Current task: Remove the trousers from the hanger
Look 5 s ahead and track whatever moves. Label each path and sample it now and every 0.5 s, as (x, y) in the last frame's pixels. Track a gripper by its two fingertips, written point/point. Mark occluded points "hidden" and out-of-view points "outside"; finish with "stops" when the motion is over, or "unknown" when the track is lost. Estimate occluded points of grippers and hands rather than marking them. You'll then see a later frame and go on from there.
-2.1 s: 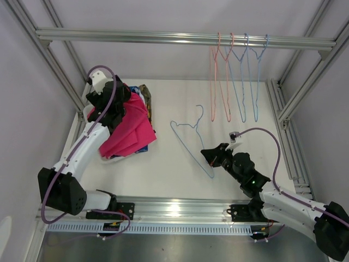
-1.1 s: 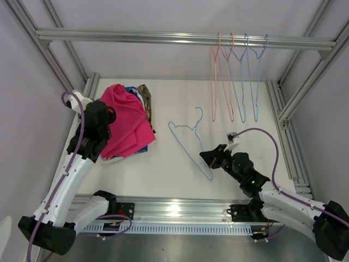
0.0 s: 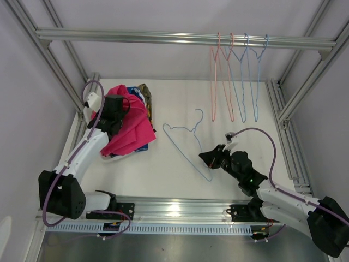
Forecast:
light blue wire hanger: (189, 144) (188, 142) (180, 136) (178, 128) (186, 106) (198, 83) (200, 73) (196, 75) (189, 74) (197, 75) (197, 75)
left gripper: (111, 106)/(91, 125) (109, 93)/(87, 113) (113, 95)/(95, 115) (114, 98)/(97, 117) (105, 99)/(90, 117) (99, 98)/(85, 117) (99, 97)/(85, 116) (99, 97)/(85, 116) (100, 97)/(86, 116) stops
right gripper: (198, 154)/(200, 157) (196, 152)/(198, 154) (186, 148)/(187, 150) (181, 139)/(183, 141) (188, 122)/(191, 123) (198, 99)/(201, 99) (199, 87)/(201, 87) (195, 89)/(199, 88) (194, 104)/(203, 103) (182, 138)/(197, 130) (191, 133)/(209, 124)

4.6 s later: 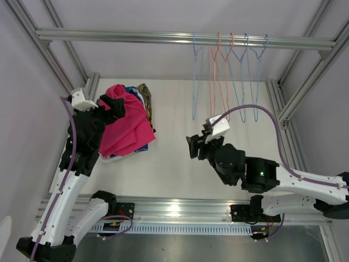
left gripper: (101, 97)/(87, 116) (102, 97)/(88, 116) (103, 96)/(89, 116) (104, 96)/(89, 116) (104, 96)/(90, 116) (105, 96)/(91, 116) (106, 96)/(91, 115) (107, 96)/(92, 115) stops
right gripper: (187, 137)/(204, 129) (192, 132)/(210, 123) (198, 127)/(215, 117) (204, 122)/(221, 111) (210, 116)/(227, 105) (215, 111)/(233, 99) (221, 106)/(238, 93) (227, 101)/(244, 87) (233, 96)/(250, 81) (238, 91)/(256, 75) (244, 85)/(261, 69)

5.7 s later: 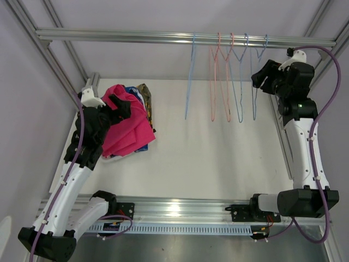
pink wire hanger: (215, 77) (210, 77) (206, 77) (201, 76) (197, 76) (192, 76) (189, 75) (186, 75) (184, 75) (187, 75) (187, 75)
pink wire hanger: (225, 77) (219, 77) (213, 77) (207, 77) (201, 77) (195, 76) (192, 76) (189, 75) stops
light blue wire hanger: (237, 77) (230, 77) (222, 77) (215, 76) (207, 76) (200, 75) (197, 75) (193, 75) (190, 75) (192, 75) (193, 75)
light blue wire hanger: (257, 77) (246, 77) (235, 76) (224, 76) (213, 76) (203, 75) (199, 75) (195, 75) stops
right gripper: (252, 78)/(269, 61) (241, 76)/(256, 62) (229, 74)/(244, 63) (217, 71)/(231, 64) (205, 69)/(218, 65) (193, 67)/(205, 66) (189, 71)/(202, 70) (185, 75)/(198, 74) (182, 80)/(196, 79) (169, 118)/(194, 107) (148, 157)/(174, 156)

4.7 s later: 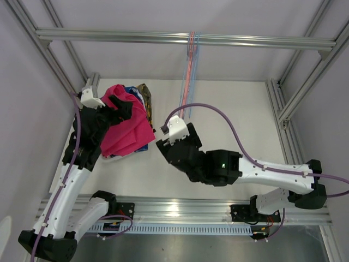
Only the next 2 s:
left gripper: (110, 97)/(95, 116) (107, 98)/(92, 116) (103, 97)/(88, 116) (101, 96)/(86, 116) (98, 97)/(84, 116)
right gripper: (157, 143)/(190, 124) (140, 170)/(158, 185) (127, 165)/(143, 172) (124, 166)/(147, 173) (138, 160)/(172, 149)

